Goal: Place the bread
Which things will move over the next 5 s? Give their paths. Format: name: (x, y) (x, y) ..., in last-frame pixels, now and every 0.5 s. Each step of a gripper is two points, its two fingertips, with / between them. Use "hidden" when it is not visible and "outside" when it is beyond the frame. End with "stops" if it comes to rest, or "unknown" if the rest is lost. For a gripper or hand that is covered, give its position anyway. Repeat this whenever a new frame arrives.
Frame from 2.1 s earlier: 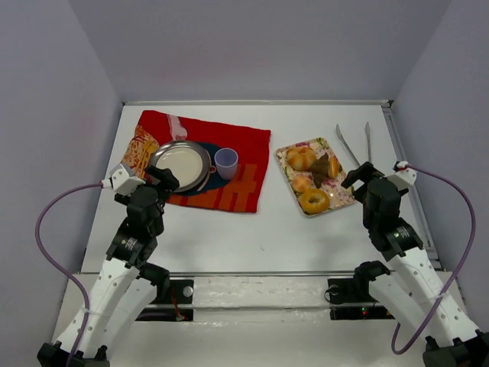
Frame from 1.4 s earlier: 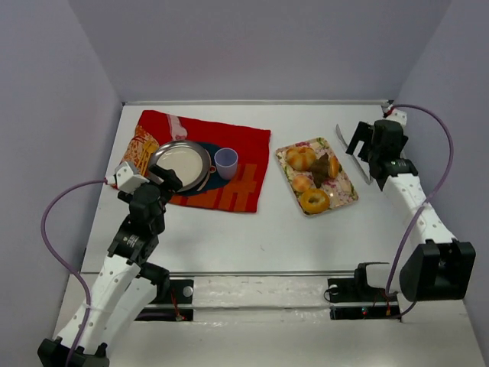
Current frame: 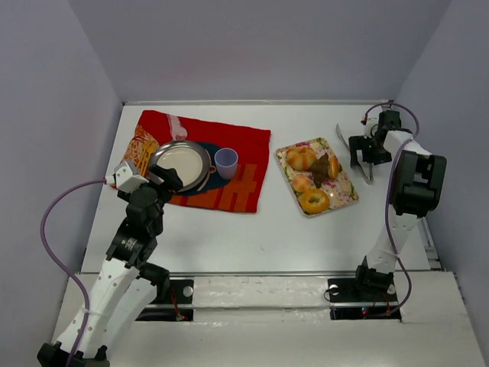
metal tongs: (359, 150) (360, 151) (367, 147) (367, 147) (345, 172) (337, 185) (332, 187) (330, 190) (335, 174) (233, 160) (197, 158)
brown croissant: (320, 170) (320, 170) (320, 170) (320, 170) (320, 170) (320, 170) (321, 169) (322, 168) (325, 142) (207, 134) (175, 139)
robot's left gripper: (151, 183)/(173, 169) (150, 184)/(171, 169) (149, 185)/(170, 169) (149, 185)/(170, 169) (151, 184)/(172, 169) (152, 183)/(173, 169) (152, 183)/(173, 168) (152, 183)/(173, 168) (152, 183)/(172, 168) (148, 187)/(169, 170) (140, 192)/(158, 173)
robot's right gripper: (352, 166)/(374, 164) (353, 160)/(373, 160) (361, 159)/(368, 159) (364, 146)/(373, 149) (337, 175)/(348, 177) (331, 191)/(344, 194) (325, 194)/(337, 196) (325, 195)/(335, 198) (331, 180)/(339, 181) (237, 167)/(243, 162) (196, 165)/(202, 160)

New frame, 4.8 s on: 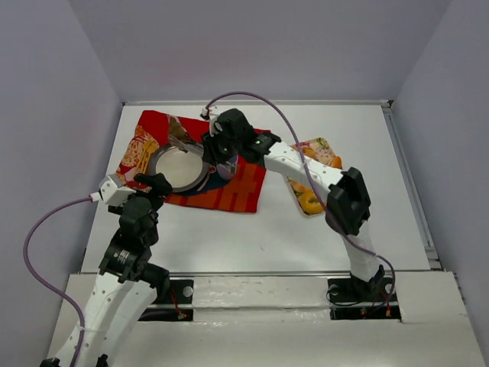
metal tongs: (201, 152) (192, 166) (192, 150) (272, 140) (332, 168) (333, 183) (328, 171) (246, 156) (206, 171) (200, 174) (200, 146)
brown croissant: (177, 131) (173, 151) (178, 152) stops
small oval orange bread roll: (335, 167) (335, 167) (335, 167) (335, 167) hidden hidden (326, 144) (224, 133) (185, 159) (181, 168) (180, 170)
robot's right gripper: (203, 159)/(210, 155) (193, 174)/(203, 167) (190, 166)/(202, 156) (252, 140)/(266, 136) (328, 172)/(345, 176) (326, 187)/(342, 191) (326, 180)/(334, 182) (254, 157)/(261, 153) (200, 174)/(206, 169) (201, 185)/(212, 173) (198, 157)/(211, 146)

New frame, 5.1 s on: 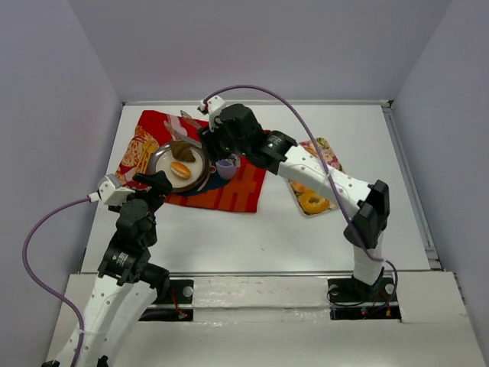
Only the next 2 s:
metal tongs: (200, 139) (334, 128) (363, 146) (359, 143) (355, 137)
robot's right gripper: (205, 148)/(217, 139) (342, 124)/(355, 125) (360, 157)/(372, 159) (352, 138)/(374, 142) (362, 128)/(386, 136)

